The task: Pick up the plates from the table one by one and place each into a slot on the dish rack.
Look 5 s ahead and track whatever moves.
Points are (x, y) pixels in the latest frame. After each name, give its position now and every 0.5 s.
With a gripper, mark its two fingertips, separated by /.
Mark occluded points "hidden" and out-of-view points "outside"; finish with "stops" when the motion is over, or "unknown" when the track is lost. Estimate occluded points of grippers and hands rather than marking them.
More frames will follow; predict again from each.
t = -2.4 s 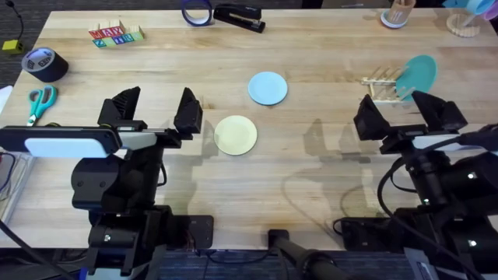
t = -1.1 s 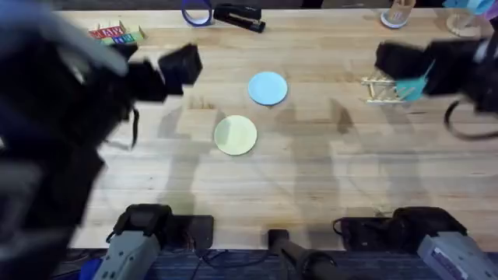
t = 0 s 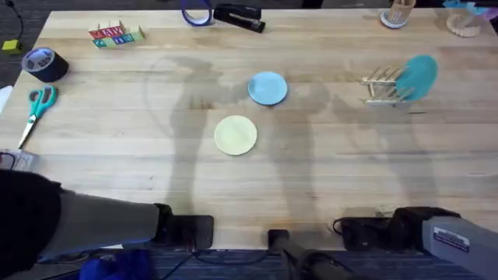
robot's left gripper: outside (226, 5)/(226, 5) (244, 16)/(244, 16) (259, 46)/(259, 46) (259, 57)/(259, 57) (253, 58)/(253, 58) (253, 60)/(253, 60) (250, 60)/(250, 60) (253, 63)/(253, 63) (253, 72)/(253, 72) (253, 84)/(253, 84)

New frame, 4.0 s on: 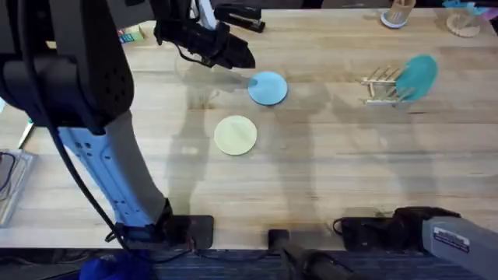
light blue plate: (268, 88) (267, 83) (266, 79) stops
robot's left gripper: (253, 63)/(253, 63) (253, 72)/(253, 72) (253, 84)/(253, 84) stops
robot's right gripper: outside outside outside outside outside/(428, 2) (332, 9)/(365, 25) (292, 18)/(314, 31) (282, 46)/(301, 58) (274, 57)/(292, 69) (264, 66)/(283, 77) (259, 69)/(277, 78)

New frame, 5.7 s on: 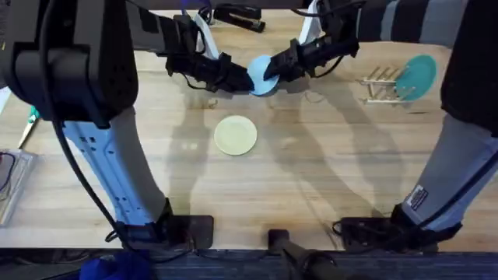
light blue plate: (263, 75) (284, 33) (378, 28) (415, 37) (434, 47) (433, 72) (432, 66) (421, 75) (412, 82) (408, 79) (408, 79)
robot's left gripper: (252, 87)/(252, 87) (207, 32)/(207, 32) (184, 1)/outside (168, 7)/outside stops
robot's right gripper: (267, 78)/(268, 78) (284, 39)/(284, 39) (394, 16)/(394, 16) (445, 24)/(445, 24) (462, 32)/(462, 32) (442, 70)/(442, 70) (441, 64)/(441, 64) (429, 73)/(429, 73) (420, 79)/(428, 79) (419, 79)/(431, 78) (452, 50)/(485, 48)

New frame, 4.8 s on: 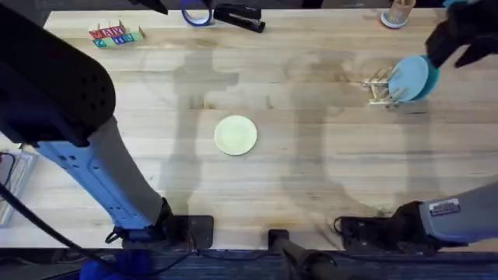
robot's left gripper: (167, 8)/outside (170, 9)/outside outside (132, 54)/(182, 50) (172, 93)/(186, 91) (193, 97)/(193, 96) (209, 93)/(209, 93) (210, 107)/(210, 107) (214, 113)/(214, 113) (215, 113)/(215, 113) (218, 119)/(218, 119)
robot's right gripper: (441, 64)/(457, 63) (439, 39)/outside (441, 36)/outside stops

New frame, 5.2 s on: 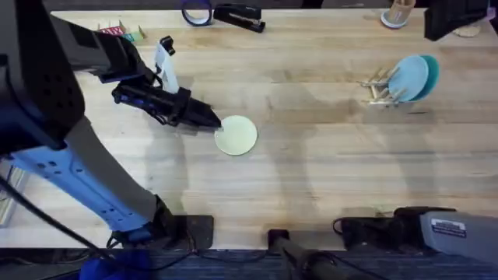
robot's right gripper: (440, 34)/outside (439, 34)/outside (388, 43)/(436, 48) (316, 105)/(353, 109) (263, 131)/(299, 131) (246, 139)/(278, 141) (241, 139)/(271, 143) (229, 137)/(259, 142) (225, 132)/(254, 138) (228, 134)/(250, 139) (240, 138)/(241, 139)

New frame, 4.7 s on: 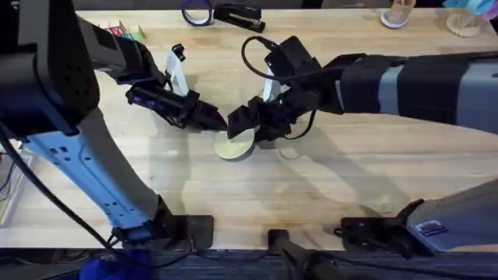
pale yellow plate: (234, 139) (230, 138) (235, 134) (265, 88) (377, 51) (465, 24) (448, 40) (416, 63) (406, 75) (398, 81) (398, 80)
robot's left gripper: (226, 126)/(226, 126) (225, 126)/(225, 126) (214, 110)/(214, 110) (176, 46)/(177, 46) (148, 33)/(184, 34) stops
robot's right gripper: (232, 136)/(247, 139) (240, 139)/(240, 139) (244, 133)/(244, 133) (275, 87)/(275, 87) (396, 20)/(396, 20) (486, 17)/(486, 17) (463, 36)/(463, 36) (424, 59)/(425, 59) (413, 72)/(414, 72) (407, 75)/(414, 74) (411, 70)/(420, 69)

